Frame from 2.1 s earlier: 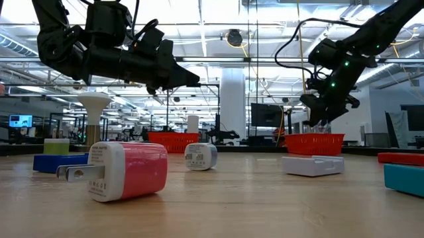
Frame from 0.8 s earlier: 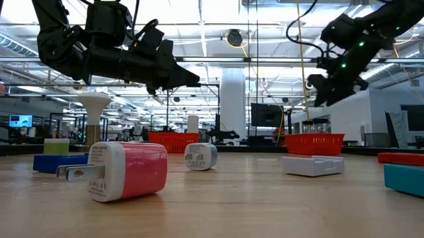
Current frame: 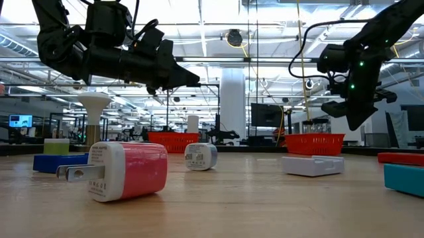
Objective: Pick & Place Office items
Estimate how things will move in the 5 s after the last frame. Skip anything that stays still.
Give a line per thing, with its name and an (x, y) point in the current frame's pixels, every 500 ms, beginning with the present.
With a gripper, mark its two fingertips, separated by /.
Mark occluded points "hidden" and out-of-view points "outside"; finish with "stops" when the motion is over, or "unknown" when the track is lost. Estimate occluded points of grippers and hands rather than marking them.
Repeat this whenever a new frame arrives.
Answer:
robot's left gripper: (200, 78)/(200, 78) (200, 78)/(200, 78) (200, 78)/(200, 78) (200, 78)/(200, 78) (200, 78)/(200, 78) (202, 75)/(203, 74) (186, 97)/(187, 96) (102, 109)/(112, 106) (73, 110)/(91, 109) (86, 118)/(103, 107) (60, 145)/(94, 134)
robot's right gripper: (351, 128)/(352, 128) (352, 133)/(352, 133) (341, 132)/(342, 132) (336, 137)/(336, 137) (328, 125)/(328, 125) (299, 116)/(299, 116) (298, 114)/(298, 114) (296, 113)/(296, 113) (292, 108)/(292, 108) (291, 106)/(291, 106) (288, 101)/(288, 101)

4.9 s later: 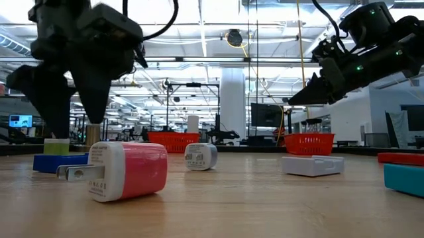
robot's left gripper: (61, 140)/(93, 127) (60, 165)/(87, 161) (64, 159)/(79, 160) (81, 66)/(89, 58) outside outside outside outside outside (106, 48)/(106, 48) (130, 93)/(130, 93)

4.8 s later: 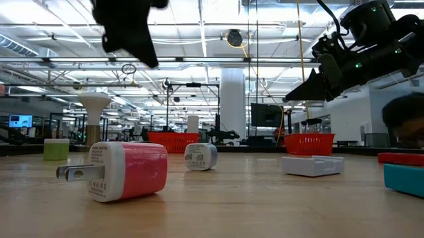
green and white charger: (56, 149) (56, 149) (56, 149) (55, 149) (75, 137) (109, 117) (134, 118) (158, 124) (182, 130) (185, 136) (186, 139)
robot's left gripper: (156, 69)/(156, 69) (92, 99)/(95, 98) (58, 111)/(72, 112) (39, 139)/(61, 140) (46, 146)/(61, 146) (98, 120)/(106, 119) (151, 103)/(157, 102) (165, 123)/(168, 124) (182, 127)/(186, 127) (186, 132)/(190, 133) (188, 135)/(191, 135)

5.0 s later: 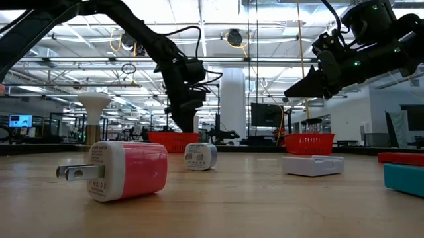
robot's left gripper: (188, 135)/(191, 135) (188, 142)/(191, 142) (190, 141)/(193, 141) (189, 136)/(194, 138) (201, 120)/(202, 120) (189, 86)/(190, 85) (185, 77)/(185, 76) stops
robot's right gripper: (285, 93)/(285, 93) (285, 93)/(285, 93) (284, 91)/(284, 91) (284, 91)/(284, 91) (284, 91)/(284, 91) (282, 86)/(282, 86) (278, 80)/(278, 80) (275, 84)/(276, 84) (298, 120)/(300, 123) (375, 75)/(375, 75) outside

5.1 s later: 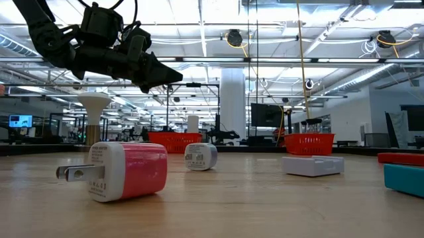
robot's right gripper: outside outside outside outside outside outside outside outside outside outside (328, 90)/(326, 94)

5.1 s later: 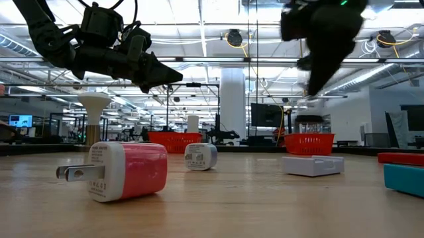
hourglass with white sand: (310, 91) (292, 120) (293, 124) (294, 129) (295, 132) (295, 132) (295, 132) (306, 129) (312, 128) stops
robot's right gripper: (310, 95)/(309, 98) (293, 124)/(293, 124) (293, 137)/(294, 136) (293, 138)/(293, 136) (290, 131)/(291, 129) (290, 111)/(289, 111) (286, 113)/(285, 114) (270, 71)/(272, 72) (308, 83)/(307, 86) (335, 93)/(320, 104) (319, 100)/(304, 112)

